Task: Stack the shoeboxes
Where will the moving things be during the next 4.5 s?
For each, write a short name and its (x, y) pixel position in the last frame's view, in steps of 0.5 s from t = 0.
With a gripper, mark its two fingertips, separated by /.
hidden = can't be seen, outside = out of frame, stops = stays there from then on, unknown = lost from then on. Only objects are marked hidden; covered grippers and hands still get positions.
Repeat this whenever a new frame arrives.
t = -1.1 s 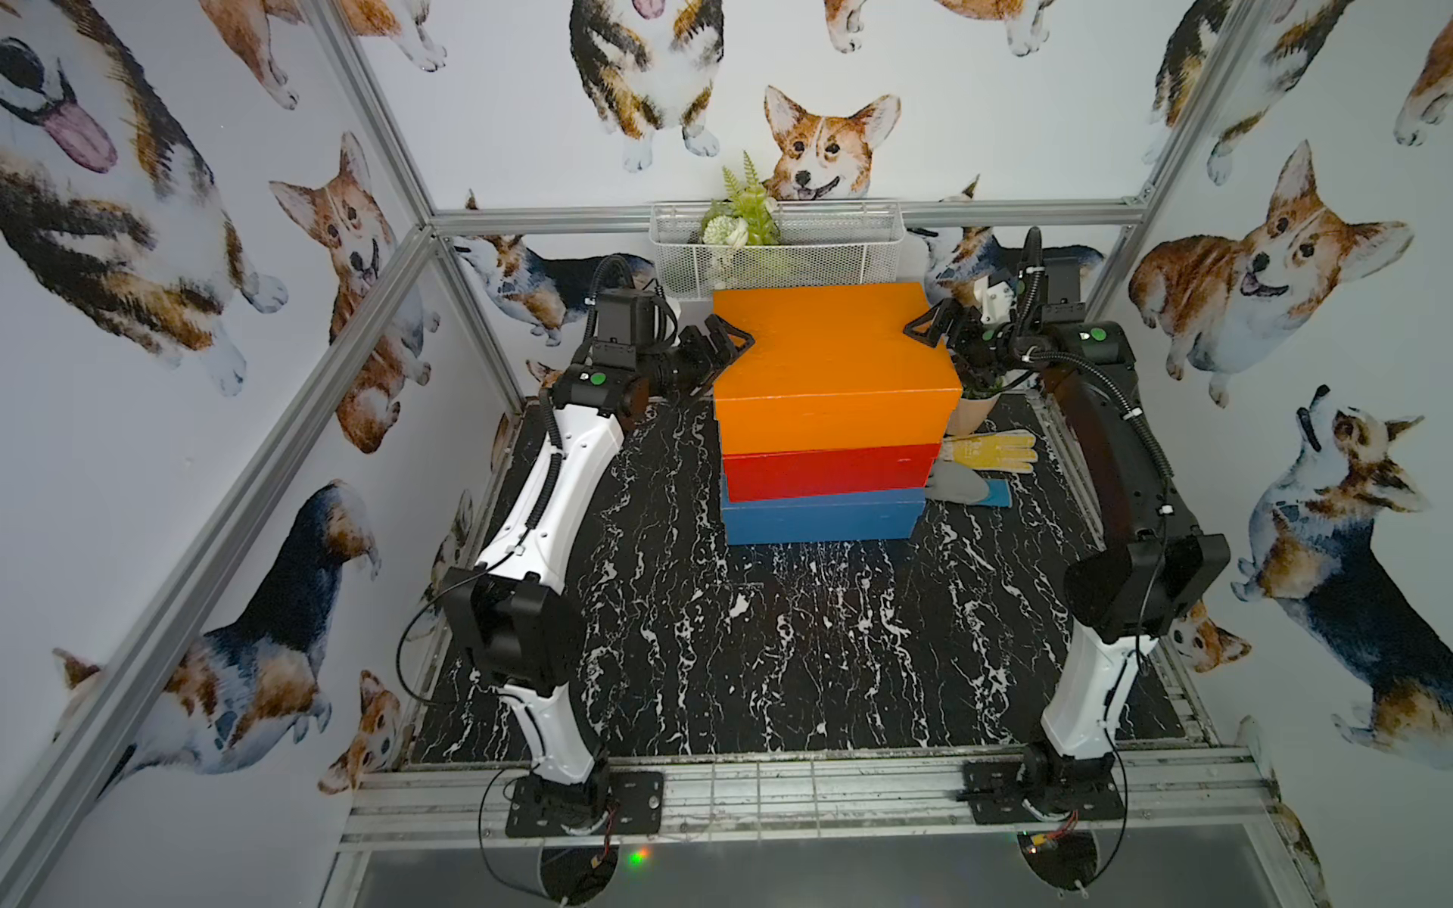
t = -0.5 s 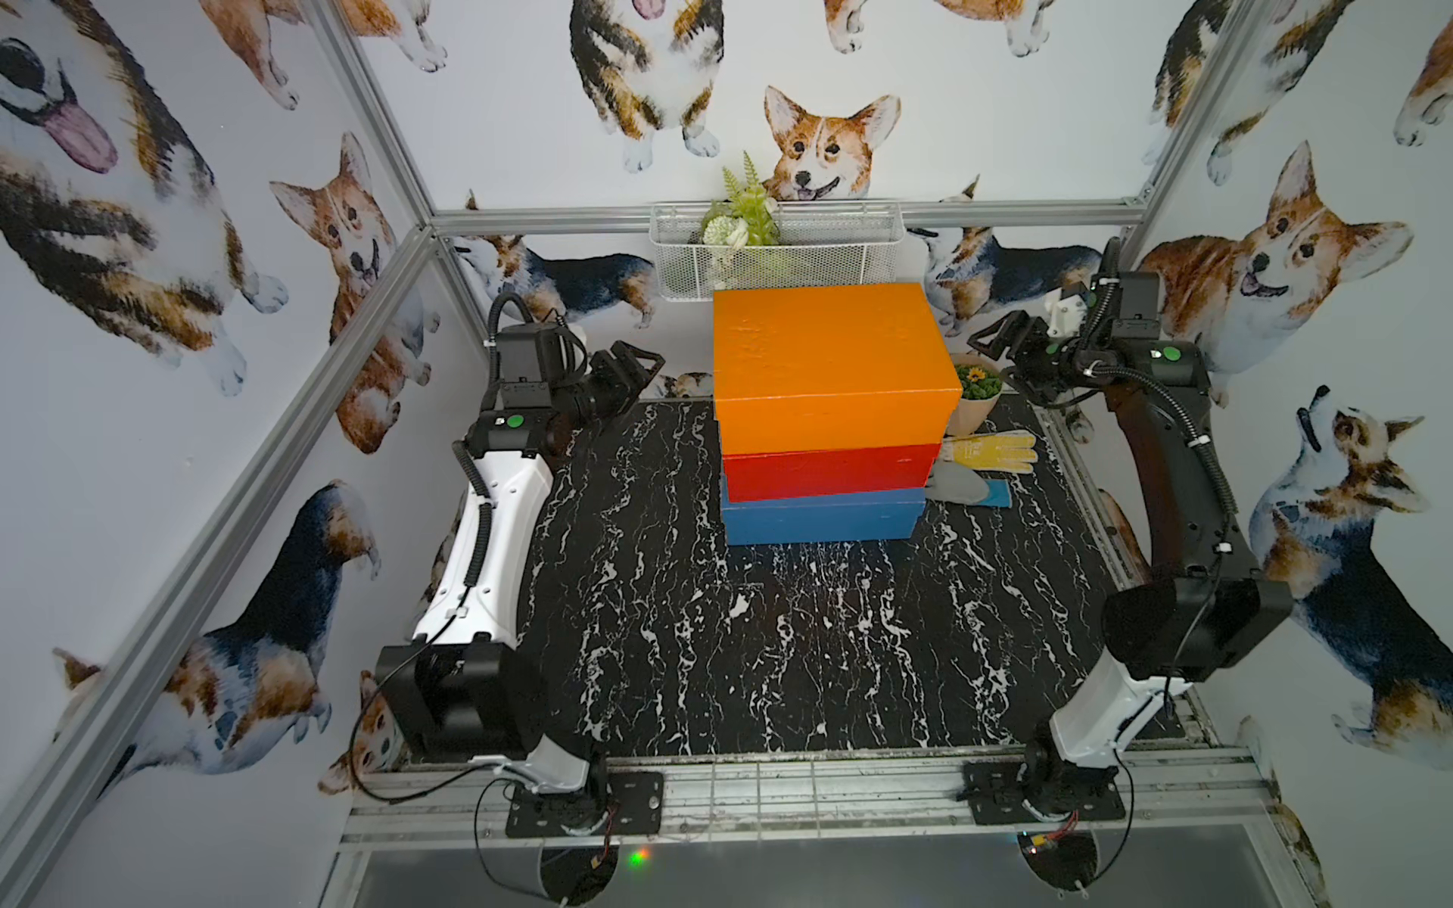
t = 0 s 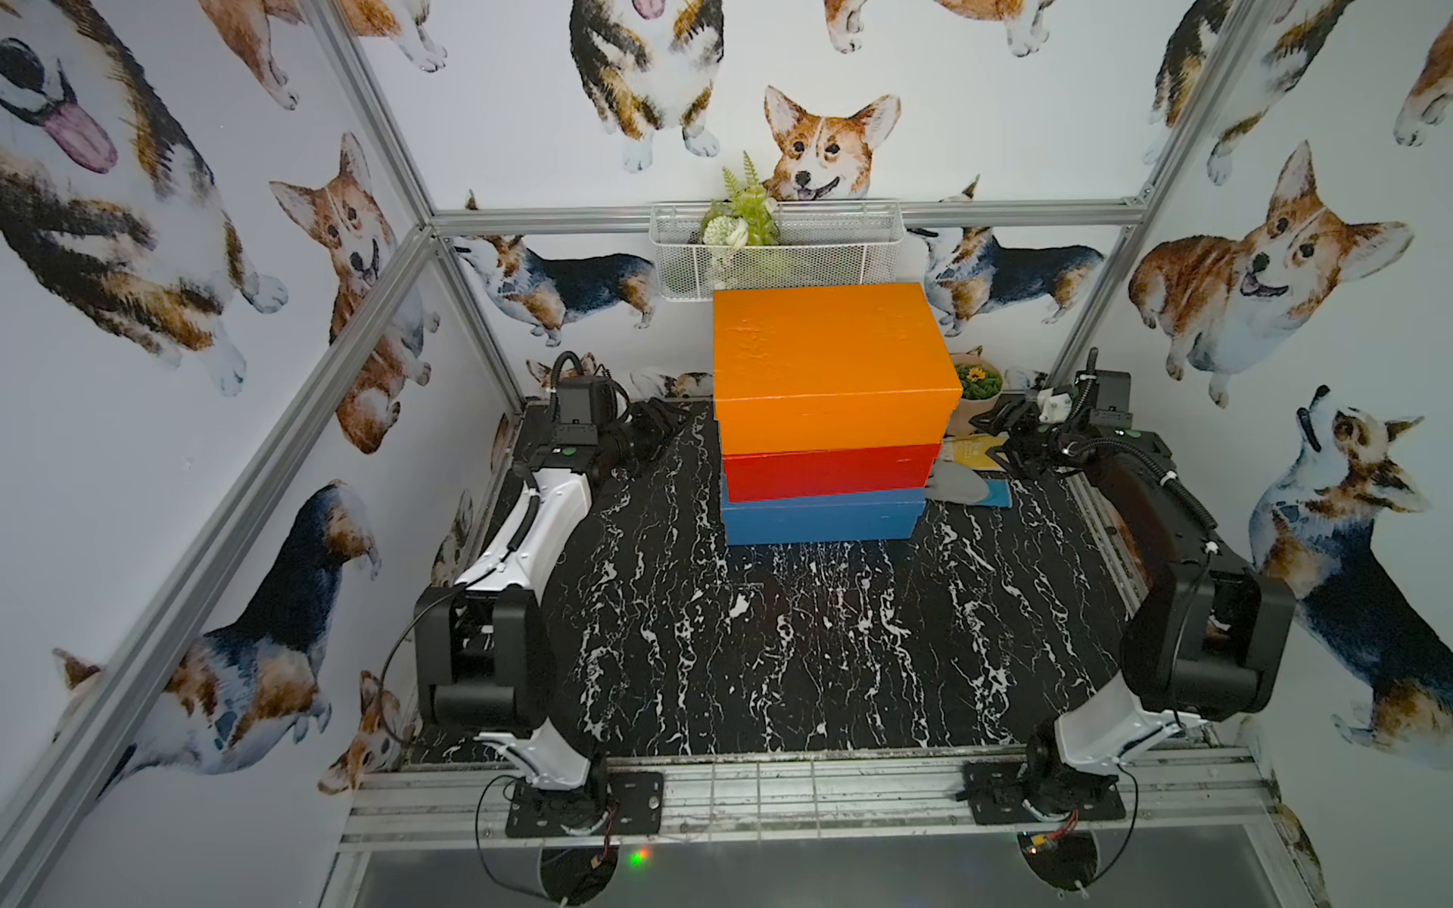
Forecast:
robot's left gripper: (673, 439)/(689, 414) (704, 450)/(714, 432) (712, 454)/(724, 437) (710, 458)/(722, 441) (703, 462)/(719, 437) (680, 454)/(699, 425) (568, 536)/(619, 509) (551, 576)/(606, 554) (565, 559)/(619, 546) (579, 524)/(634, 518)
robot's right gripper: (970, 421)/(983, 449) (935, 428)/(948, 453) (925, 444)/(939, 468) (923, 450)/(938, 474) (926, 446)/(942, 470) (949, 444)/(964, 469) (980, 516)/(1026, 536) (975, 542)/(1032, 551) (967, 518)/(1023, 523) (971, 521)/(1026, 527)

